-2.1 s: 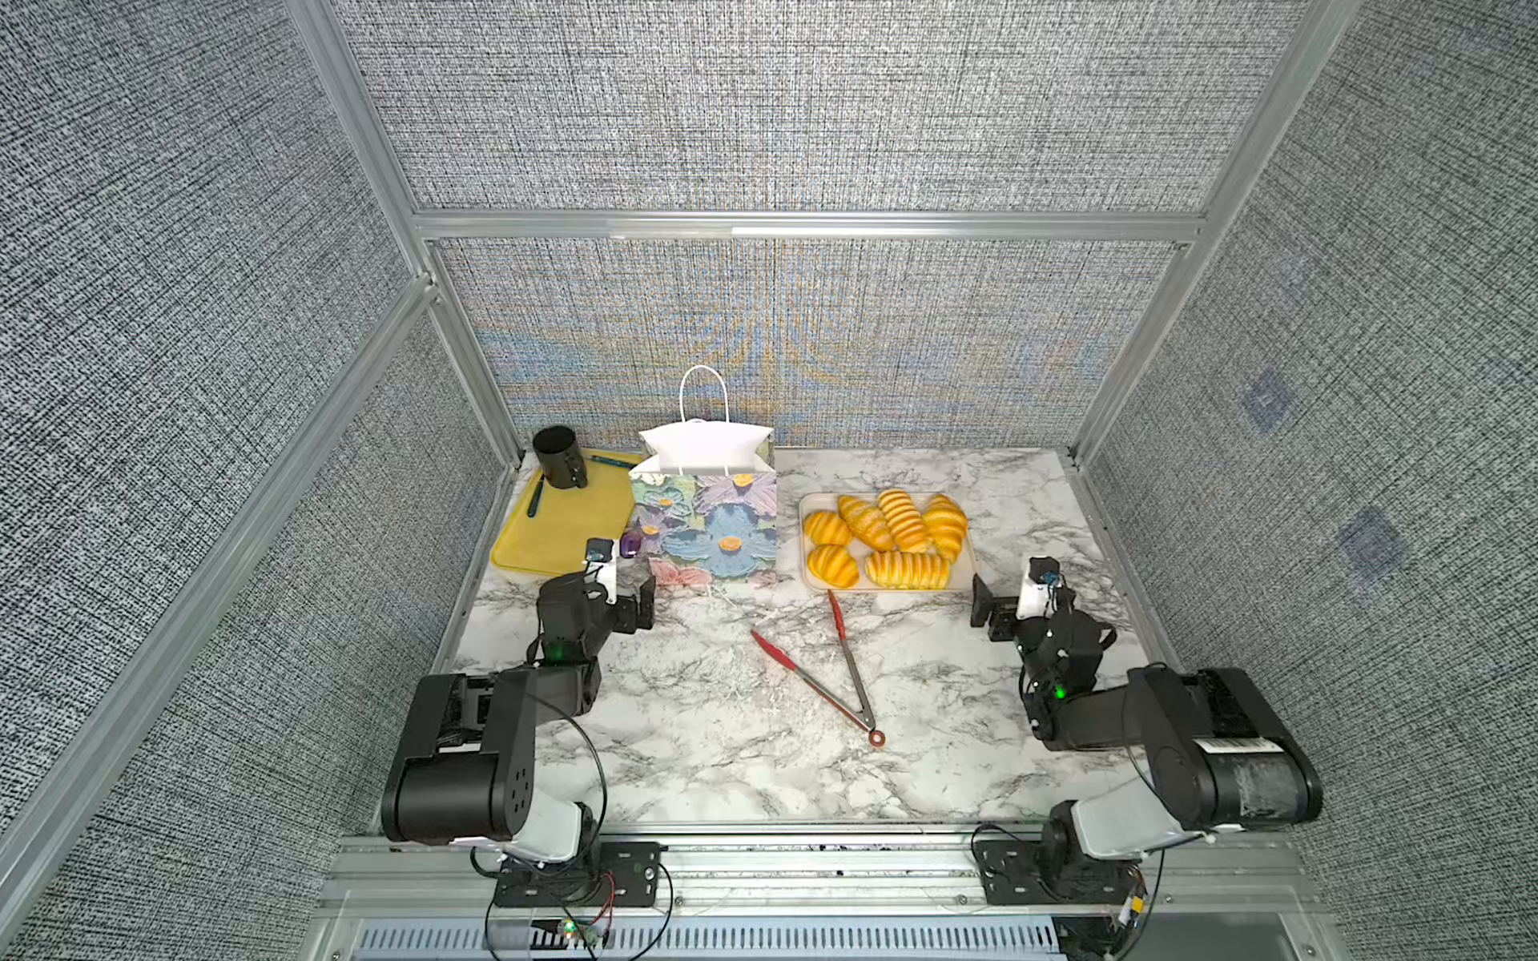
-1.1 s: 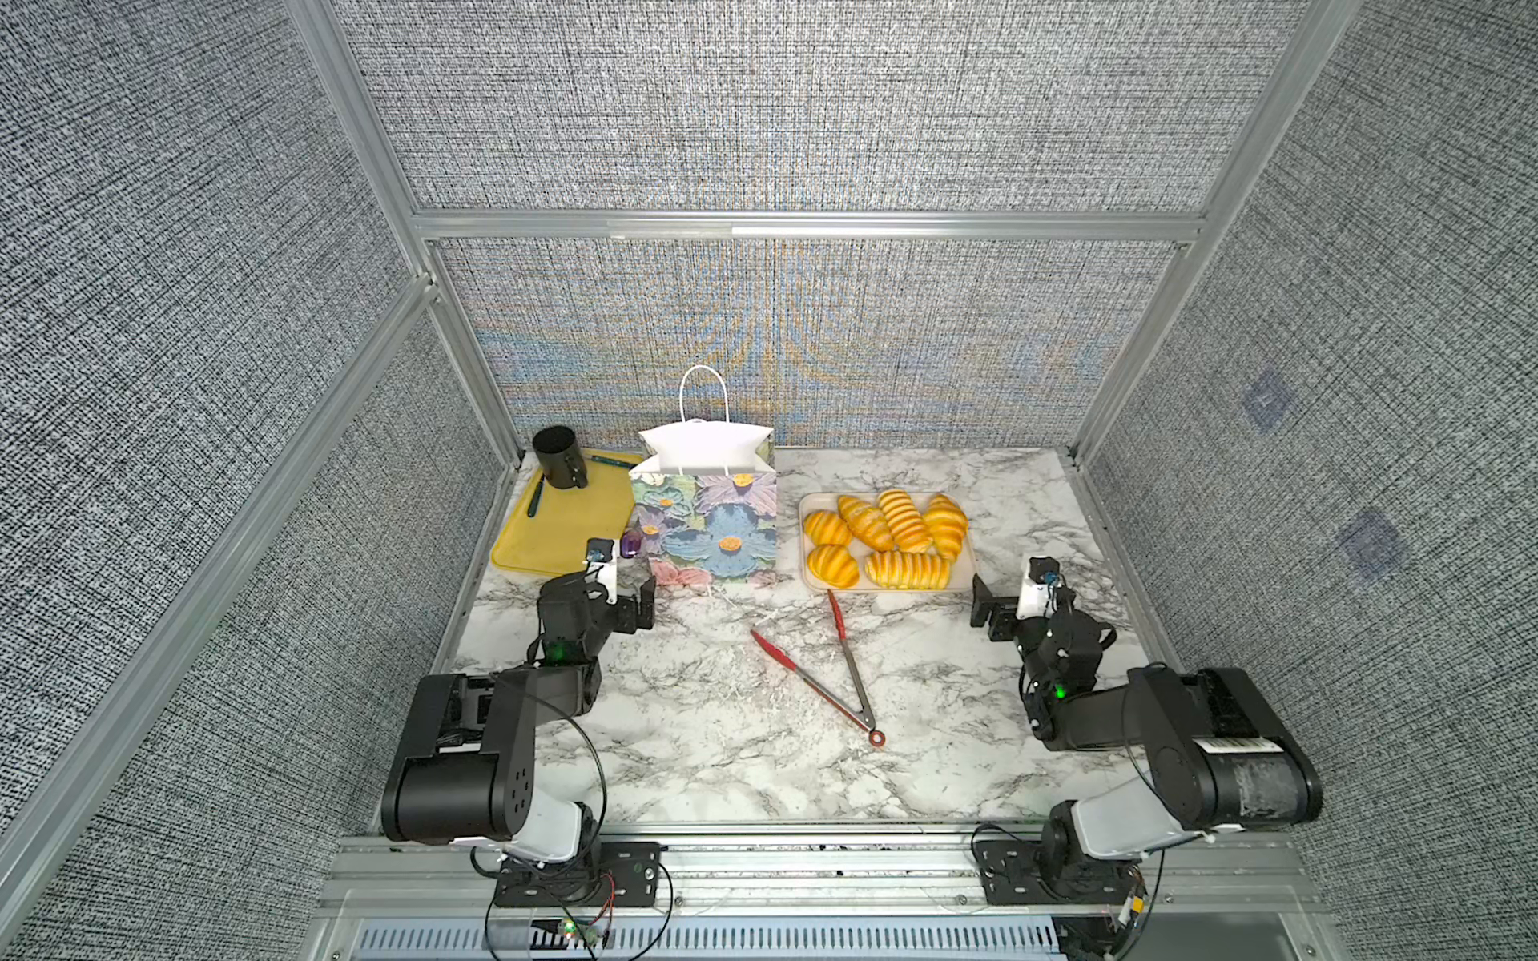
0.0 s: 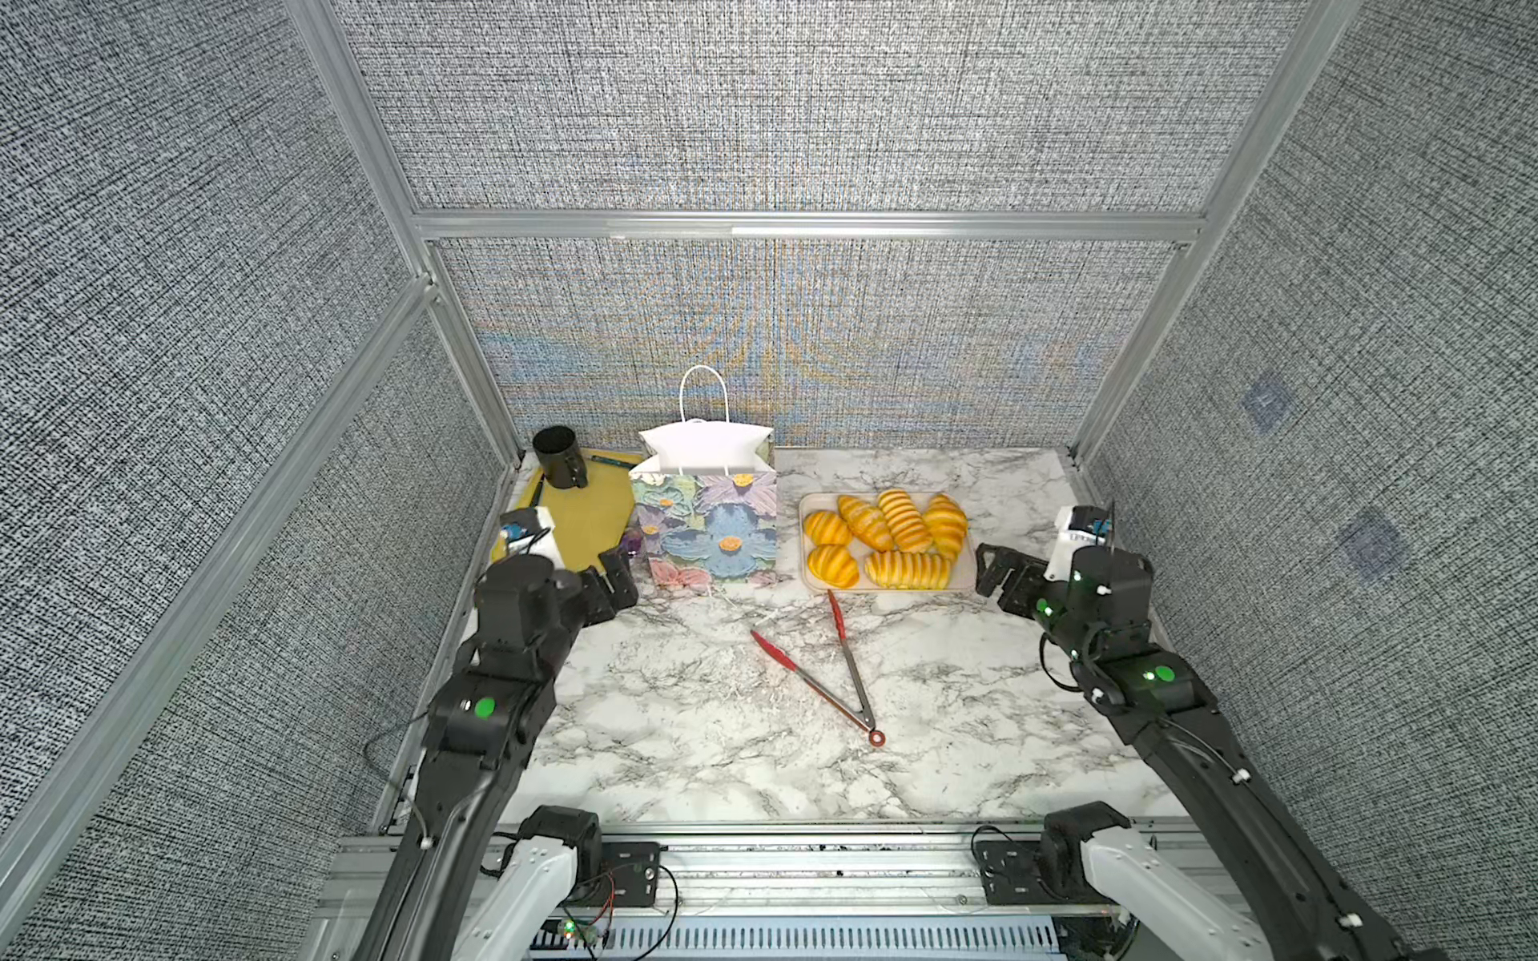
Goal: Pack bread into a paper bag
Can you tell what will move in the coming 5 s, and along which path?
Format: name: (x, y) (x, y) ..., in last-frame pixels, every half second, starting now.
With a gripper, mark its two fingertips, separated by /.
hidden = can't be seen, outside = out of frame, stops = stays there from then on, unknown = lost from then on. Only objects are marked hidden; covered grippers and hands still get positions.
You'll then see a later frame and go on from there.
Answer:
robot's left gripper: (555, 571)/(622, 549) (570, 567)/(636, 546) (558, 587)/(628, 572) (617, 574)/(679, 563) (641, 597)/(668, 592) (612, 588)/(655, 578) (586, 596)/(629, 580) stops
robot's right gripper: (977, 549)/(1034, 567) (949, 507)/(1006, 518) (928, 527)/(993, 532) (904, 522)/(957, 523) (901, 508)/(944, 507) (949, 517)/(991, 515) (981, 551)/(1014, 555) (900, 515)/(930, 510) (868, 514)/(897, 504) (825, 528)/(850, 515) (818, 524)/(844, 512)

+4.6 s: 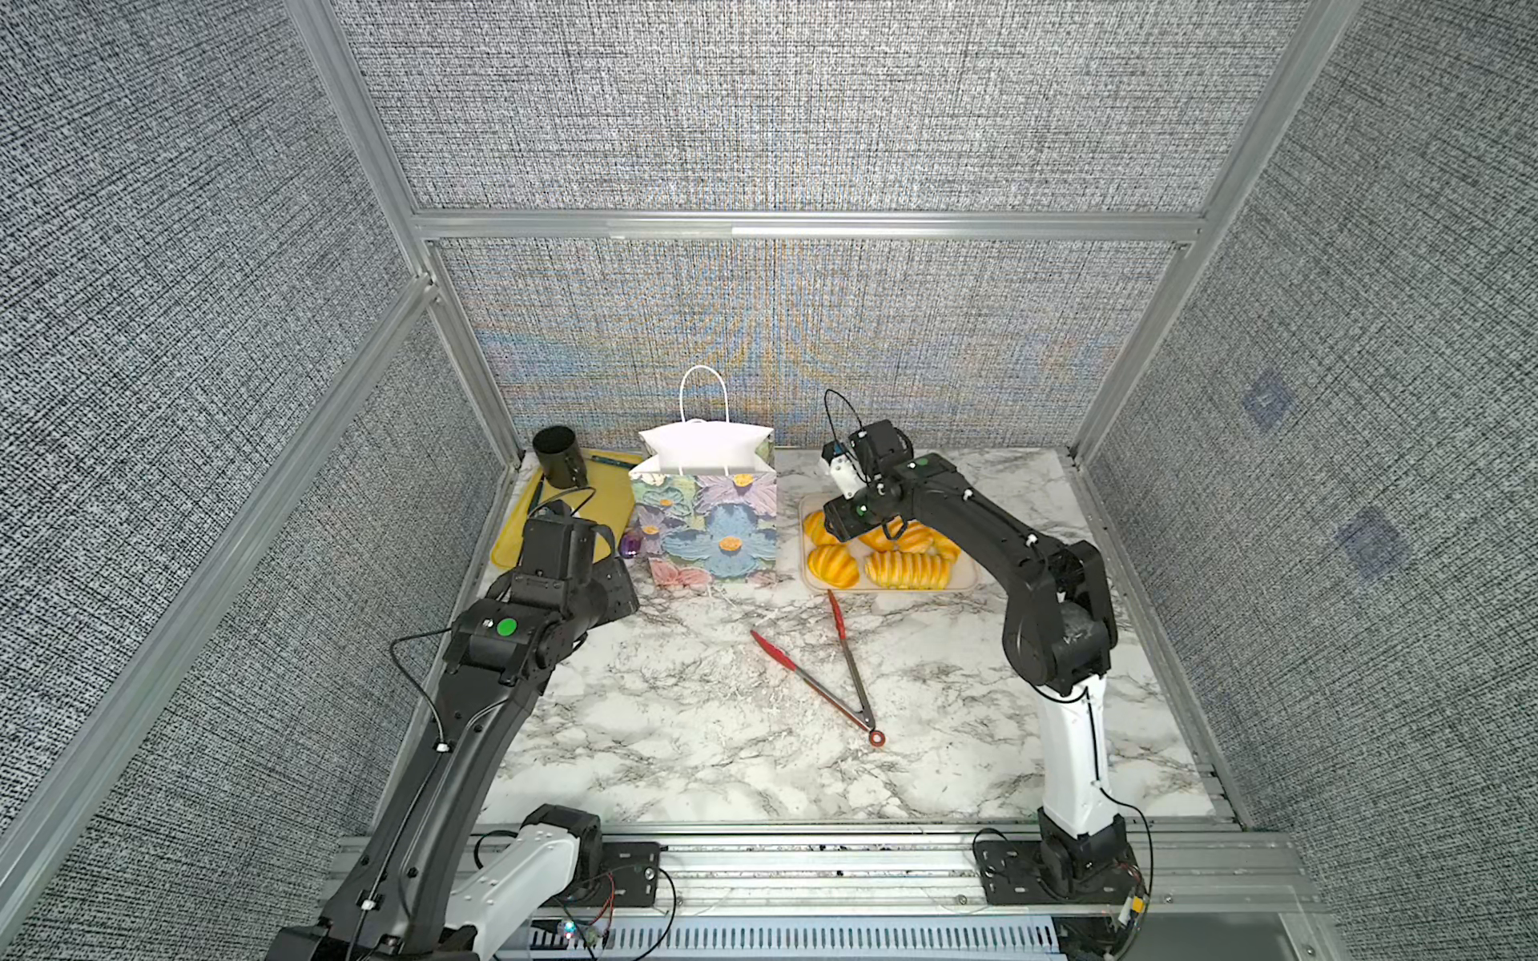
robot's right gripper: (826, 528)/(852, 515) (819, 522)/(845, 510) (832, 625)/(864, 605) (851, 706)/(890, 685) (838, 711)/(875, 691) (833, 702)/(869, 679) (824, 696)/(861, 671) (821, 699)/(857, 673) (818, 694)/(854, 668) (824, 692)/(852, 673) (836, 698)/(862, 682)

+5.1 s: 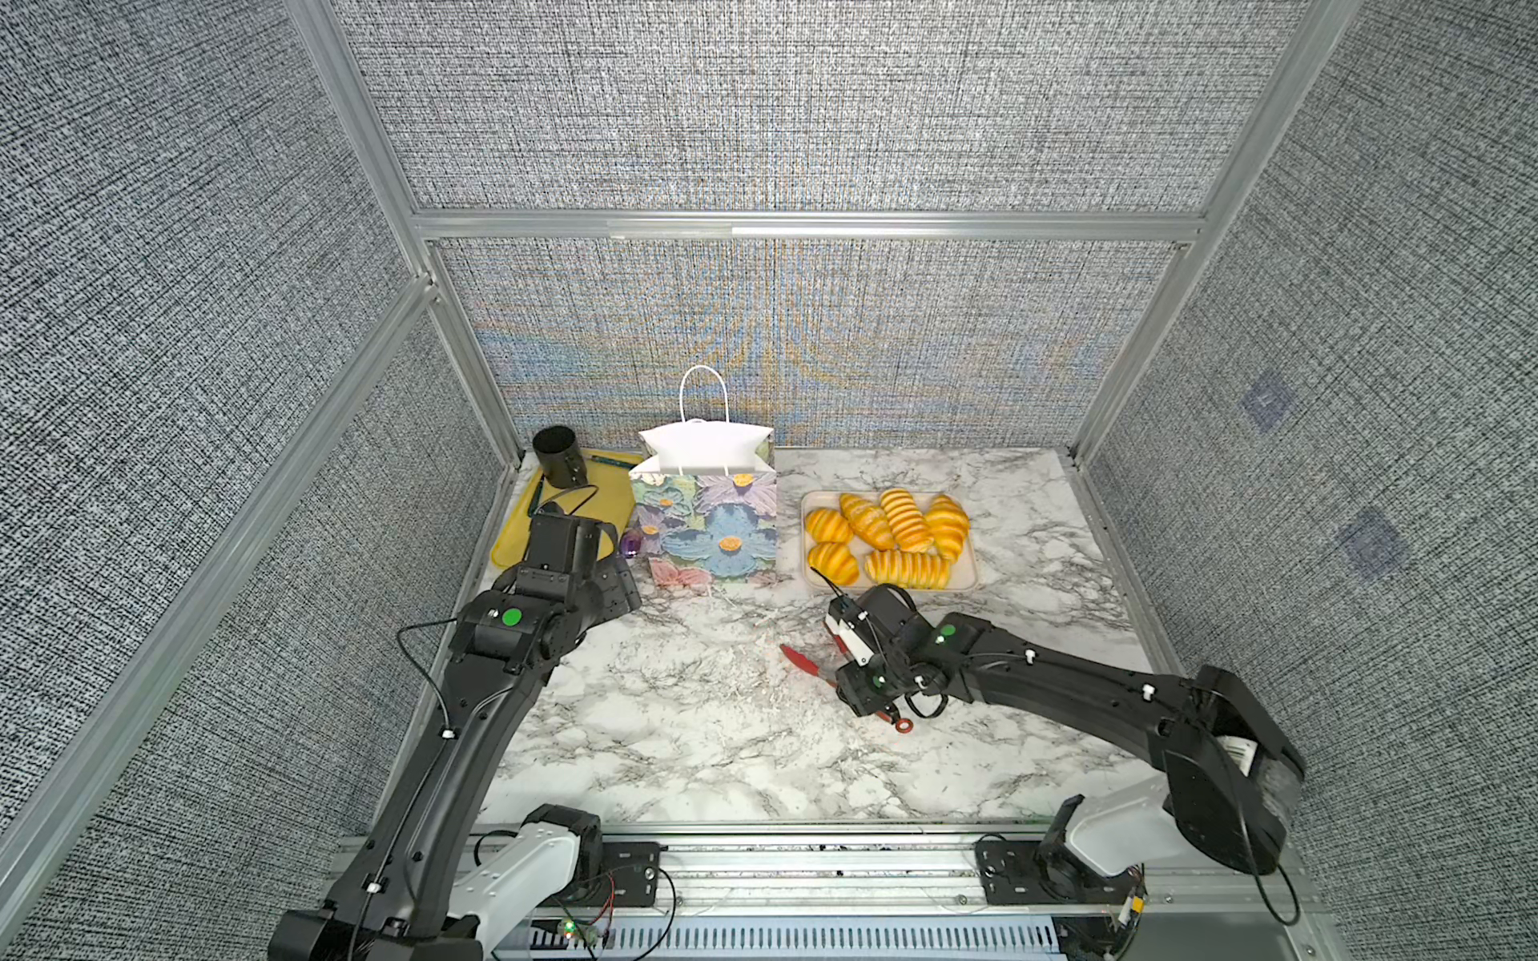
red-tipped metal tongs: (846, 673) (851, 634) (884, 577) (869, 555) (854, 533) (851, 532) (853, 536) (857, 526) (859, 478) (842, 441) (814, 455)
round striped bread roll: (827, 526) (827, 526) (827, 526) (827, 526) (827, 526) (827, 525) (827, 524) (828, 511) (823, 457) (797, 406) (757, 414)
robot's right gripper: (839, 695)/(864, 680) (842, 653)/(870, 639) (872, 587)/(905, 578) (843, 533)/(871, 525) (841, 537)/(867, 530) (842, 549)/(868, 541) (841, 545)/(864, 539) (850, 545)/(864, 542) (856, 494)/(869, 491) (829, 448)/(843, 443) (806, 467)/(819, 460)

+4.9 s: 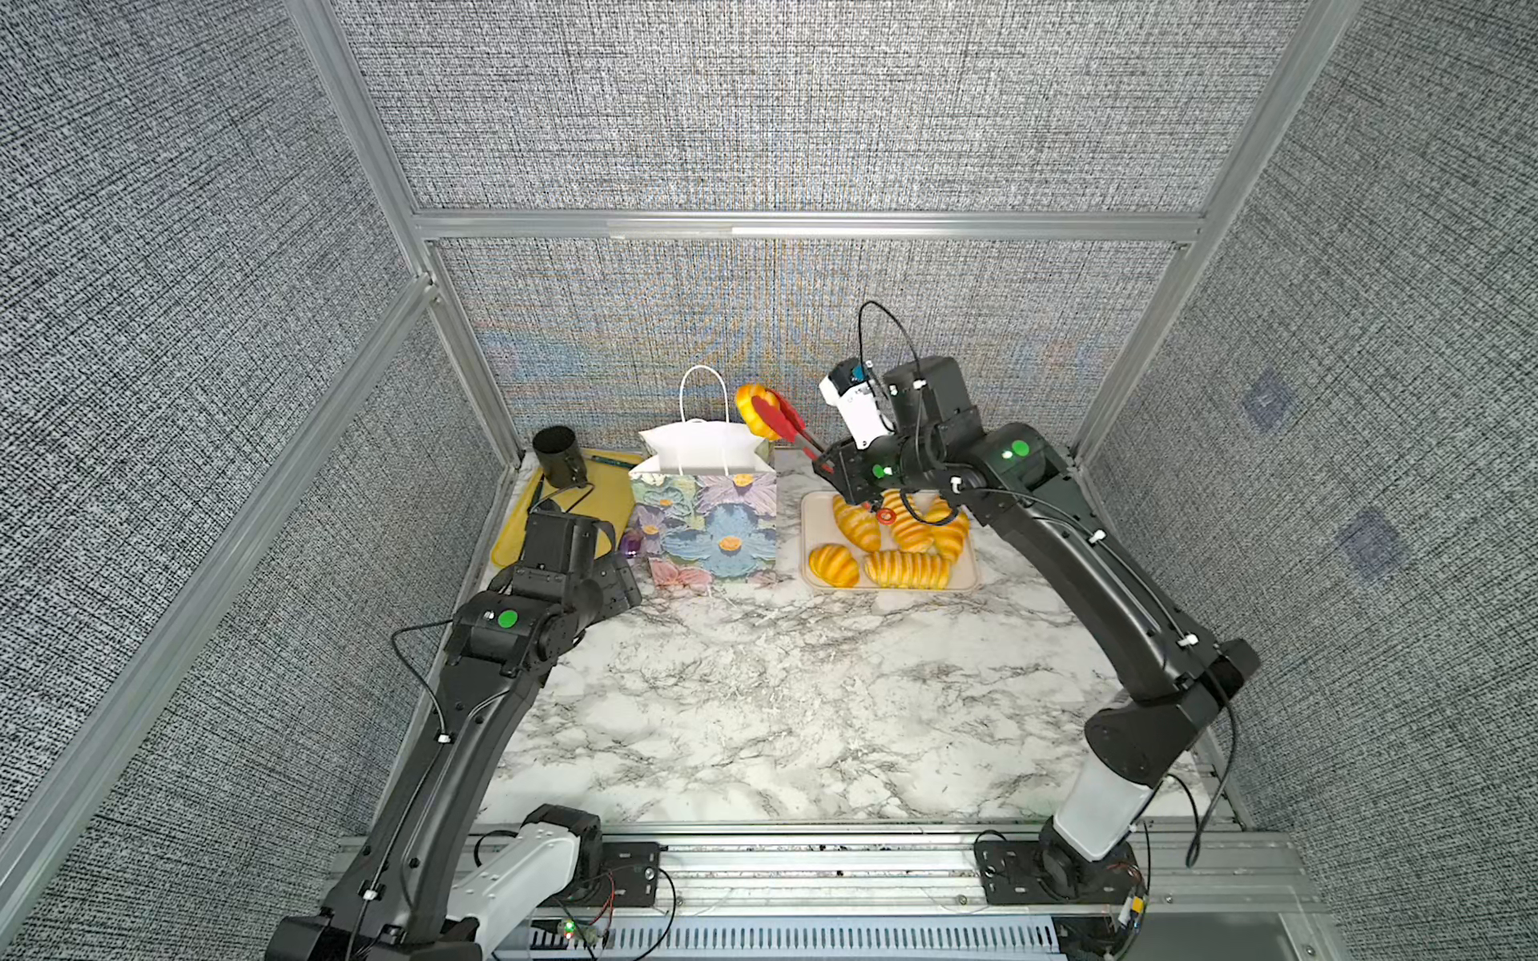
red-tipped metal tongs: (819, 454) (794, 457) (782, 455) (835, 457) (879, 533) (876, 557) (874, 581) (873, 594) (875, 557) (877, 478) (819, 451)
round striped bread roll: (762, 411) (736, 424) (719, 456) hidden hidden hidden hidden hidden hidden hidden hidden
round striped bread roll: (831, 565) (831, 565) (831, 565) (831, 565) (832, 564) (833, 564) (833, 563) (834, 560) (834, 515) (834, 420) (764, 391)
robot's left gripper: (571, 597)/(625, 574) (571, 597)/(626, 574) (571, 596)/(627, 574) (571, 596)/(627, 573) (571, 598)/(627, 574) (569, 598)/(625, 574) (568, 596)/(624, 572) (566, 596)/(623, 572) (561, 590)/(621, 566) (547, 551)/(601, 520) (546, 462)/(548, 460)
robot's right gripper: (814, 466)/(827, 460) (771, 478)/(788, 468) (768, 475)/(790, 462) (841, 460)/(866, 451) (869, 562)/(892, 556) (862, 597)/(885, 590) (859, 603)/(881, 596) (866, 610)/(879, 606) (863, 566)/(875, 562) (871, 492)/(883, 489) (816, 461)/(827, 456)

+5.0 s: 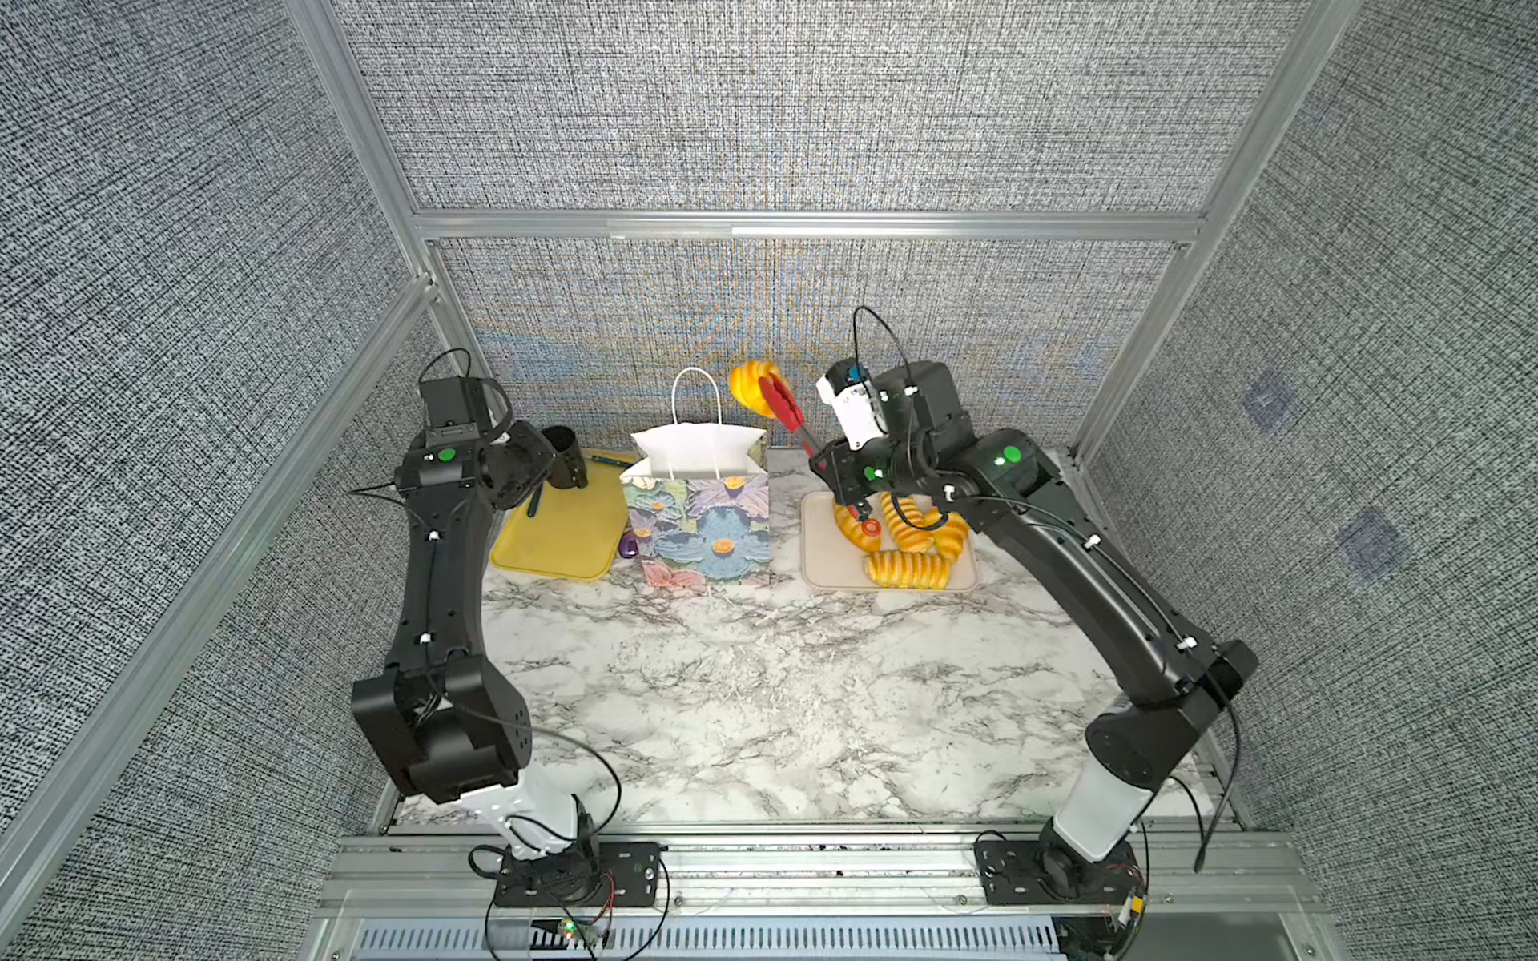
red-tipped metal tongs: (815, 449) (795, 466) (779, 485) (775, 481) (769, 465) (763, 456) (855, 444) (913, 477) (881, 499) (877, 529) (877, 531)
round striped bread roll: (759, 389) (735, 411) (719, 437) (714, 449) hidden hidden hidden hidden hidden hidden hidden
robot's left gripper: (547, 461)/(549, 459) (586, 460)/(586, 459) (610, 466)/(611, 465) (619, 471)/(620, 470) stops
robot's right gripper: (813, 462)/(824, 458) (793, 481)/(804, 475) (777, 502)/(788, 497) (773, 501)/(788, 492) (772, 488)/(791, 478) (756, 473)/(774, 463) (849, 460)/(872, 453) (904, 493)/(929, 489) (868, 516)/(891, 513) (870, 540)/(897, 535) (870, 542)/(897, 538)

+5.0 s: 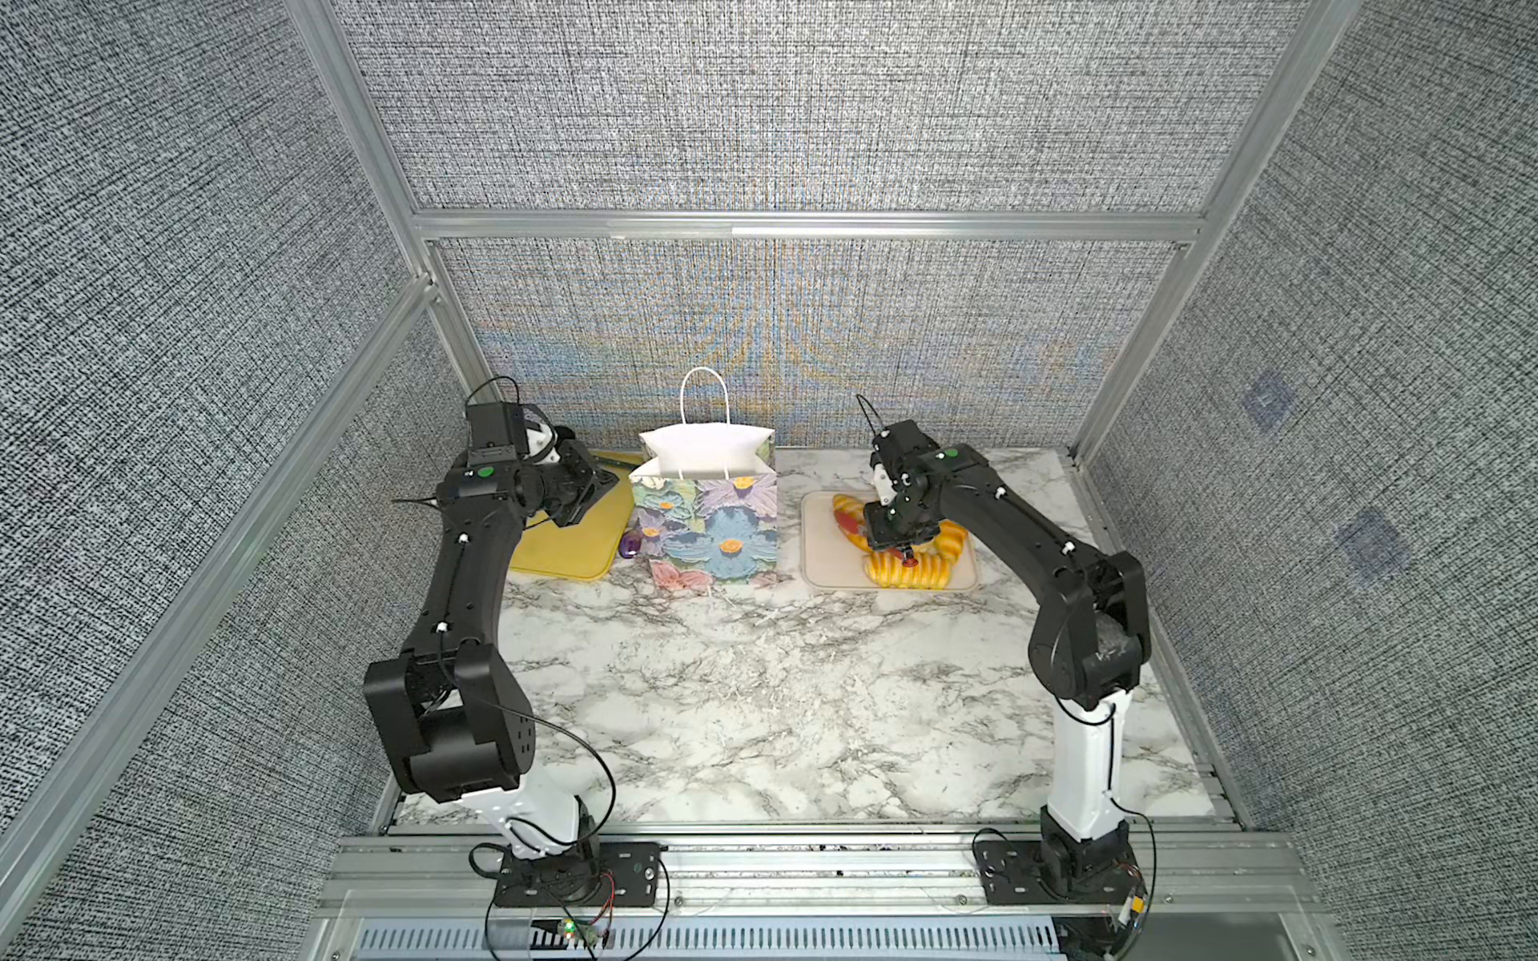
red-tipped metal tongs: (877, 531) (873, 535) (876, 515) (872, 454) (844, 435) (807, 445) (771, 455) (767, 456) (793, 442) (911, 439) (918, 502)
tapered golden croissant: (856, 521) (854, 521) (853, 496) (845, 425) (810, 395) (765, 407) (720, 419) (716, 450) hidden hidden hidden
robot's right gripper: (870, 542)/(897, 538) (867, 545)/(892, 541) (872, 533)/(889, 530) (877, 462)/(895, 460) (842, 446)/(859, 441) (780, 462)/(795, 454) (768, 470)/(784, 460) (767, 474)/(789, 461) (782, 466)/(805, 453) (898, 459)/(926, 455) (905, 516)/(931, 514)

